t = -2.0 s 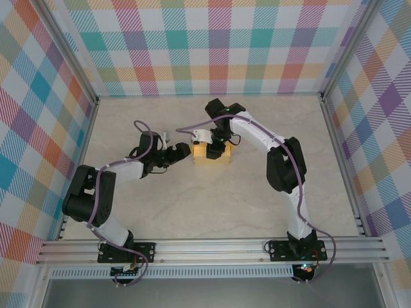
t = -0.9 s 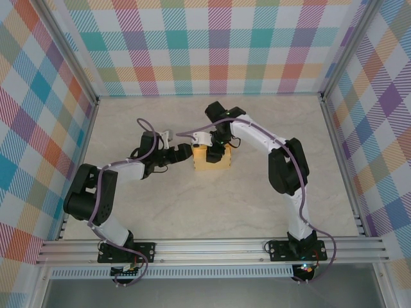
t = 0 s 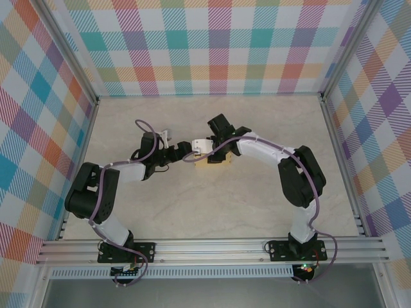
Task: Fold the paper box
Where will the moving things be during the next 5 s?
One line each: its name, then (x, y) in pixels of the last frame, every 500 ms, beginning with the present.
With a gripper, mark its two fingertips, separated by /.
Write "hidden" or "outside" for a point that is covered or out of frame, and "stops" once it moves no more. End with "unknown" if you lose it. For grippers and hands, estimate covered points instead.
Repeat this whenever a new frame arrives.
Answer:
yellow paper box: (213, 155) (212, 153) (215, 154) (217, 156) (219, 158) (220, 160) (221, 161) (222, 162) (225, 164) stops
robot's left gripper: (179, 153)/(192, 148) (173, 149)/(188, 144) (183, 141)/(195, 155) (201, 150)/(208, 164) (204, 152)/(209, 164) (207, 157)/(210, 166) (206, 156)/(210, 166) (208, 157)/(211, 164) (211, 160)/(213, 168) stops
robot's right gripper: (209, 158)/(209, 148) (208, 155)/(207, 145) (210, 155)/(210, 146) (214, 159)/(213, 150) (215, 162)/(214, 153) (217, 164)/(216, 154) (216, 165)/(215, 153) (216, 165)/(216, 151) (223, 158)/(227, 142) (255, 152)/(265, 146) (247, 161)/(252, 155)

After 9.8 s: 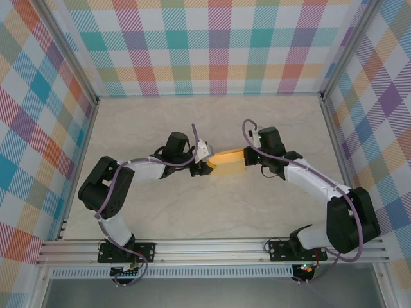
robot's left gripper: (213, 160)/(215, 167) (213, 160)/(215, 167) (214, 160)/(216, 167) (214, 159)/(216, 167) (215, 159)/(216, 167) (215, 159)/(217, 167) (215, 159)/(217, 167) (202, 151)/(208, 166) (180, 145)/(199, 145) (187, 161)/(205, 161) (192, 163)/(209, 161)
robot's right gripper: (245, 153)/(245, 153) (242, 159)/(246, 158) (241, 161)/(256, 162) (239, 143)/(253, 152) (242, 148)/(253, 168) (235, 153)/(241, 171) (238, 156)/(241, 168) stops

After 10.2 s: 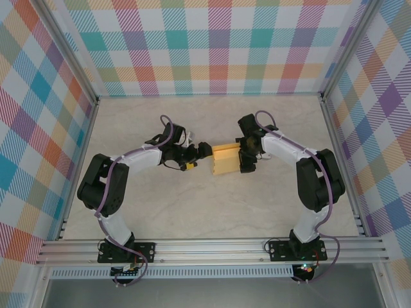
yellow paper box: (228, 158) (228, 157) (227, 158) (227, 158) (226, 159) (223, 161) (222, 162) (220, 162) stops
robot's left gripper: (198, 164)/(213, 155) (199, 165)/(213, 155) (200, 164)/(213, 153) (200, 163)/(213, 154) (199, 163)/(212, 156) (191, 163)/(207, 161) (192, 160)/(207, 158) (193, 160)/(207, 158) (182, 161)/(196, 157) (190, 166)/(204, 163) (187, 166)/(201, 164)
robot's right gripper: (238, 150)/(241, 168) (238, 149)/(241, 166) (239, 149)/(242, 165) (238, 150)/(241, 165) (238, 150)/(241, 165) (234, 152)/(238, 167) (233, 152)/(237, 167) (231, 152)/(235, 167) stops

